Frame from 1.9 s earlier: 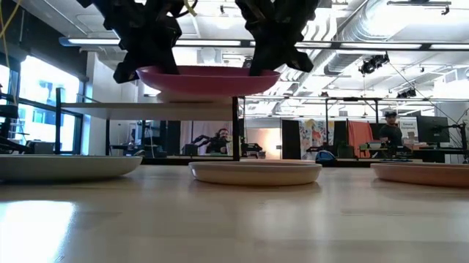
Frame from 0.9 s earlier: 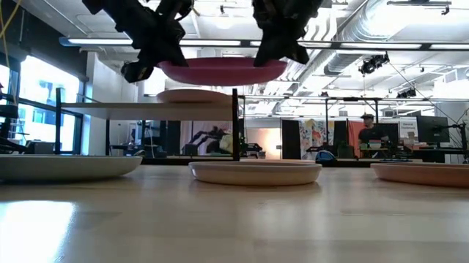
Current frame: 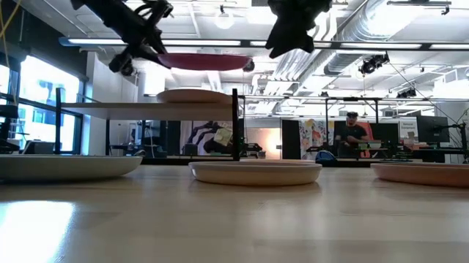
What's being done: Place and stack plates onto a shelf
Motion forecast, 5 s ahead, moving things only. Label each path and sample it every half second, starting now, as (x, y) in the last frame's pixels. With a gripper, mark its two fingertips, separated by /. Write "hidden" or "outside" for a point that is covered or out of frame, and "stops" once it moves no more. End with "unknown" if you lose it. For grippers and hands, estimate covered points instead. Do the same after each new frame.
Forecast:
pink plate: (204, 61) (195, 79) (194, 84) (193, 87) (192, 90) stops
robot's left gripper: (171, 67)/(172, 66) (163, 82)/(164, 81) (165, 88)/(166, 87) (166, 94)/(170, 90) (156, 97)/(160, 93) (151, 87)/(156, 84) (142, 57)/(146, 52) (140, 51)/(143, 44) (132, 82)/(138, 75) (122, 117)/(130, 112) (112, 144)/(120, 140)
robot's right gripper: (267, 49)/(270, 56) (269, 52)/(272, 58) (274, 55)/(276, 61) (274, 57)/(277, 63) (274, 57)/(277, 63) (279, 59)/(281, 65) (300, 60)/(301, 66) (309, 50)/(309, 59) (306, 51)/(306, 59) stops

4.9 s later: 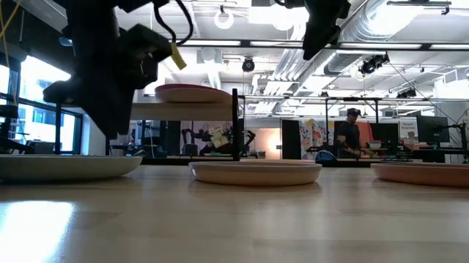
pale grey-white plate: (59, 167) (59, 167) (62, 166) (57, 161) (67, 160) (105, 136) (109, 104) (113, 72) (123, 71) (157, 64) (174, 59)
robot's left gripper: (114, 140)/(122, 136) (106, 151)/(114, 148) (99, 171)/(108, 169) (100, 175)/(106, 174) (107, 155)/(107, 155) (111, 108)/(111, 108) (91, 61)/(91, 61) (90, 42)/(90, 42) (94, 46)/(94, 46) (113, 49)/(113, 49) (135, 48)/(135, 48)
robot's right gripper: (305, 51)/(306, 58) (305, 51)/(305, 58) (303, 50)/(303, 57) (302, 49)/(303, 57) (302, 49)/(303, 57) (296, 47)/(298, 56) (287, 42)/(289, 51) (283, 45)/(285, 53) (271, 45)/(276, 55) (254, 51)/(264, 65) (245, 47)/(256, 63)

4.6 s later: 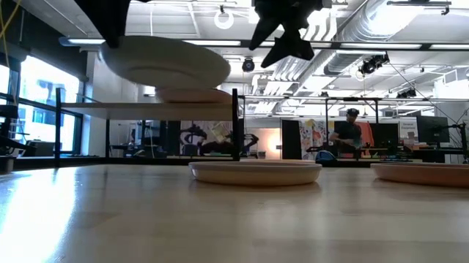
pale grey-white plate: (164, 63) (177, 58) (189, 54) (202, 50) (198, 50) (205, 61) (210, 71) (207, 55) (220, 39) (219, 29) (210, 49)
robot's left gripper: (119, 49)/(119, 49) (139, 47)/(139, 47) (147, 47)/(147, 47) (146, 50)/(143, 51) (139, 52)/(127, 51) (133, 54)/(121, 55) (127, 50)/(118, 53) (137, 49)/(134, 52) (138, 62)/(138, 65) (125, 45)/(128, 46) (114, 33)/(118, 31)
robot's right gripper: (250, 50)/(261, 65) (244, 50)/(255, 66) (245, 59)/(252, 68) (248, 64)/(249, 64) (249, 65)/(249, 65) (253, 72)/(253, 72) (252, 78)/(252, 78) (240, 69)/(240, 69) (245, 57)/(245, 57) (245, 45)/(245, 45) (236, 59)/(236, 59)

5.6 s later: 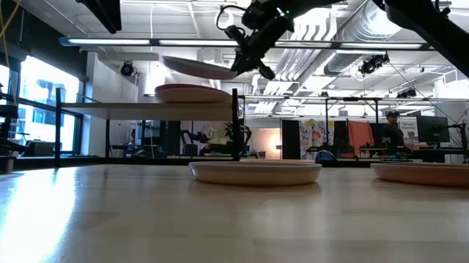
pale grey-white plate: (199, 68) (194, 77) (193, 84) (193, 90) stops
robot's left gripper: (114, 34)/(119, 32) (114, 34)/(119, 32) (114, 34)/(119, 32) (114, 34)/(119, 32) (102, 33)/(105, 27) (42, 59)/(38, 53) outside outside outside outside outside
robot's right gripper: (228, 76)/(228, 76) (225, 84)/(225, 84) (221, 84)/(224, 86) (220, 83)/(226, 88) (216, 52)/(220, 60) (215, 17)/(218, 30) outside outside outside outside outside

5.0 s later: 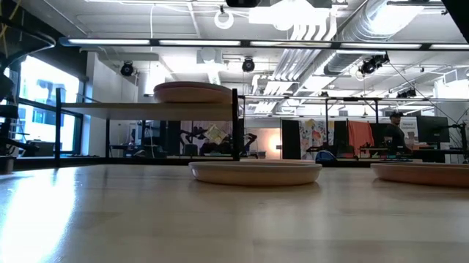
dark green plate: hidden hidden hidden hidden (84, 86) (139, 81) (167, 67) (181, 66) (190, 71) (199, 74) (210, 75)
robot's left gripper: outside outside outside outside (46, 109)/(46, 109) (95, 105)/(95, 105) (125, 89)/(125, 89) (141, 85)/(141, 85) (143, 84)/(145, 83) (142, 85)/(146, 81) (147, 70)/(155, 60)
robot's right gripper: outside outside outside outside/(197, 8) (197, 27)/(202, 37) (207, 45)/(215, 56) (211, 50)/(219, 61) (226, 61)/(234, 69) (232, 65)/(232, 66) (232, 67)/(233, 67) (238, 69)/(238, 69)

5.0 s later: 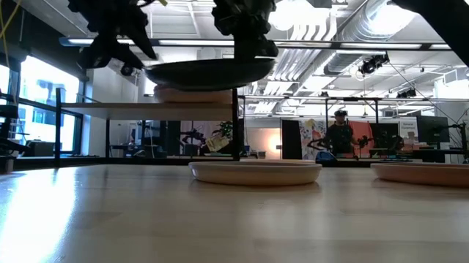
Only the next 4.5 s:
dark green plate: (210, 75) (212, 61) (205, 54) (198, 47) (198, 49) (198, 64) (193, 77) (192, 83) stops
robot's left gripper: (147, 70)/(155, 60) (148, 59)/(154, 49) (148, 63)/(155, 54) (143, 68)/(150, 60) (144, 70)/(151, 63) (141, 64)/(147, 54) (121, 68)/(127, 58) stops
robot's right gripper: (238, 69)/(238, 69) (235, 69)/(235, 69) (222, 64)/(222, 64) (222, 62)/(222, 62) (223, 61)/(223, 61) (224, 70)/(224, 70) (222, 82)/(222, 82) (222, 85)/(223, 85) stops

